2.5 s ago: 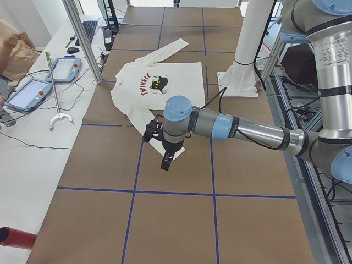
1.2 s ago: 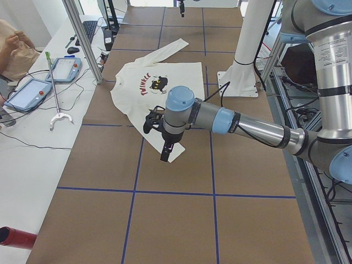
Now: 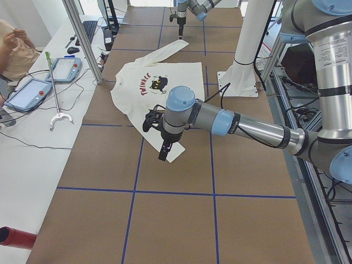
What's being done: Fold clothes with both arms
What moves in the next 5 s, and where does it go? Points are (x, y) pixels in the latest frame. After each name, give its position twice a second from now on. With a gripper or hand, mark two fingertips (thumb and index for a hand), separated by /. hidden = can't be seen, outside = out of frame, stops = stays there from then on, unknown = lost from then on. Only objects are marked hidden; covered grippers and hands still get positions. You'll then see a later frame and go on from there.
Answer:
robot's left gripper: (163, 159)/(170, 142) (163, 160)/(170, 143) (163, 160)/(170, 143) (163, 159)/(170, 142) (163, 159)/(170, 142) (162, 158)/(169, 141) (162, 154)/(171, 138) (167, 161)/(170, 145) (166, 165)/(168, 152) (170, 164)/(171, 154) (171, 159)/(172, 158)
robot's right gripper: (181, 40)/(182, 37) (180, 42)/(181, 39) (181, 42)/(181, 40) (181, 40)/(181, 40) (169, 49)/(169, 49) (159, 73)/(159, 73) (158, 95)/(160, 94) (158, 85)/(164, 82) (163, 58)/(168, 57) (164, 52)/(169, 51) (165, 52)/(169, 51)

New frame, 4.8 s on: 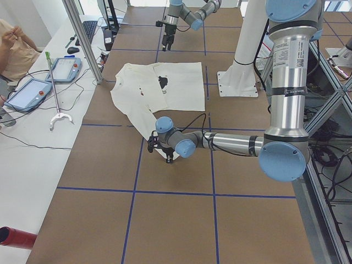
cream long-sleeved shirt: (155, 93) (156, 93) (157, 91) (158, 87) stops
robot's left gripper: (171, 163)/(172, 156) (171, 149)/(171, 149) (165, 101)/(165, 101) (164, 63)/(163, 62) (166, 61)/(165, 57) (163, 75)/(161, 65) (162, 85)/(162, 74) (162, 88)/(161, 78) (162, 88)/(161, 78) (162, 88)/(161, 78) (173, 92)/(171, 81)
robot's right gripper: (164, 52)/(169, 51) (164, 52)/(169, 51) (166, 40)/(170, 39) (169, 26)/(171, 23) (171, 25)/(172, 22) (175, 39)/(178, 36) (191, 58)/(194, 55) (198, 65)/(201, 62) (199, 65)/(201, 63) (200, 63)/(200, 63) (200, 62)/(200, 62)

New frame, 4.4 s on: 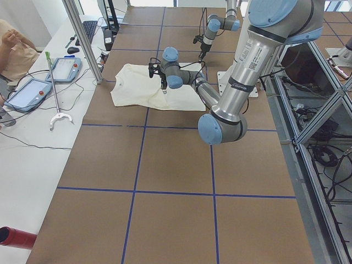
cream long-sleeved shirt: (159, 86) (159, 86) (159, 86) (159, 86) (159, 86) (159, 86) (159, 86) (160, 86) (164, 84) (169, 82) (168, 81)
hand on the left: (10, 31)/(14, 32) (10, 29)/(14, 27) (9, 26)/(14, 22) (8, 23)/(13, 18) (7, 23)/(12, 17) (6, 23)/(10, 16) (5, 22)/(9, 15) (5, 21)/(8, 14) (6, 21)/(9, 16) stops
hand on the right: (12, 31)/(8, 31) (12, 28)/(11, 26) (13, 26)/(13, 22) (14, 23)/(16, 18) (13, 22)/(13, 16) (12, 21)/(10, 14) (12, 21)/(9, 14) (11, 20)/(9, 13) (11, 20)/(7, 14) (10, 20)/(5, 15) (10, 20)/(4, 15)
robot's left gripper: (162, 88)/(161, 78) (168, 89)/(166, 79) (190, 99)/(186, 90) (201, 107)/(197, 100) (203, 111)/(200, 106) (205, 112)/(202, 106) (207, 113)/(204, 108) (207, 112)/(205, 110) (206, 107)/(206, 107) (214, 97)/(214, 97) (214, 88)/(214, 87)
robot's right gripper: (199, 64)/(200, 63) (200, 62)/(200, 62) (200, 61)/(200, 61) (200, 61)/(200, 61) (200, 62)/(200, 62) (200, 62)/(200, 62) (200, 62)/(200, 62) (200, 62)/(200, 62) (200, 61)/(200, 61) (207, 54)/(207, 54) (206, 47)/(206, 47)

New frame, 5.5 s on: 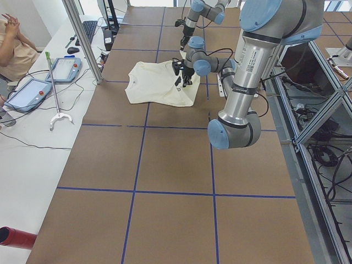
cream long-sleeved shirt: (164, 82) (155, 82) (152, 83) (149, 83) (148, 84) (148, 84) (148, 84) (148, 84) (148, 83) (154, 79) (160, 75)
hand on the left: (7, 22)/(10, 16) (8, 24)/(11, 18) (8, 24)/(12, 20) (9, 25)/(13, 23) stops
hand on the right: (10, 20)/(3, 14) (12, 20)/(9, 12) (12, 20)/(10, 14) (12, 20)/(10, 17) (10, 22)/(8, 19) (9, 23)/(4, 21) (10, 23)/(5, 21) (10, 23)/(6, 21) stops
robot's left gripper: (182, 87)/(182, 87) (152, 96)/(152, 96) (135, 102)/(135, 102) (132, 102)/(131, 101) (132, 103)/(131, 97) (134, 100)/(133, 94) stops
robot's right gripper: (180, 51)/(180, 51) (154, 54)/(154, 54) (141, 57)/(141, 57) (139, 58)/(139, 57) (144, 56)/(147, 54) (159, 56)/(163, 54) (167, 58)/(172, 56) (166, 61)/(171, 58) (167, 62)/(172, 59) (170, 61)/(172, 60) (177, 56)/(177, 55)

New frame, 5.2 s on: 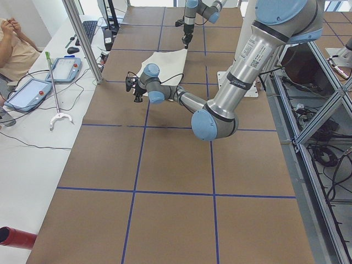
cream long-sleeved shirt: (162, 73) (183, 68) (197, 65) (197, 65) (197, 65) (197, 65) (189, 68) (179, 72) (170, 75) (166, 77) (162, 79)
hand on the left: (6, 22)/(10, 23) (6, 23)/(11, 23) (6, 23)/(11, 23) (6, 24)/(10, 23) (5, 25)/(9, 24) (7, 29)/(11, 27) stops
robot's left gripper: (135, 101)/(135, 95) (140, 98)/(139, 91) (158, 89)/(156, 82) (184, 83)/(180, 76) (191, 87)/(188, 80) (190, 87)/(187, 82) (186, 86)/(186, 85) (170, 85)/(170, 85) (137, 84)/(136, 84) (135, 83)/(134, 76) (142, 82)/(141, 75)
robot's right gripper: (187, 50)/(187, 50) (219, 42)/(219, 42) (220, 43)/(222, 40) (190, 37)/(196, 35) (182, 37)/(187, 35) (181, 37)/(187, 35) (181, 37)/(187, 36) (180, 37)/(186, 36) (178, 41)/(183, 40) (179, 46)/(184, 45) (182, 60)/(187, 57)

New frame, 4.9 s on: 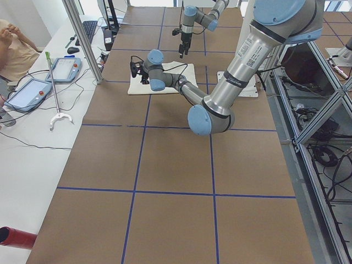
hand on the left: (5, 30)/(9, 29) (5, 30)/(9, 29) (5, 31)/(9, 30) (4, 31)/(8, 30) (5, 30)/(9, 29) (5, 30)/(9, 29) (6, 30)/(10, 29) (7, 31)/(11, 30) (9, 33)/(13, 32) (11, 34)/(15, 33) (12, 35)/(17, 34)
robot's left gripper: (142, 82)/(140, 75) (144, 83)/(143, 77) (144, 84)/(143, 77) (144, 84)/(143, 78) (144, 84)/(143, 78) (145, 85)/(143, 79) (160, 84)/(158, 77) (190, 88)/(187, 82) (195, 93)/(192, 87) (196, 93)/(193, 89) (195, 90)/(195, 90)
robot's right gripper: (182, 59)/(186, 56) (185, 64)/(189, 60) (187, 65)/(190, 62) (187, 67)/(190, 63) (188, 67)/(191, 64) (190, 66)/(190, 66) (190, 64)/(191, 64) stops

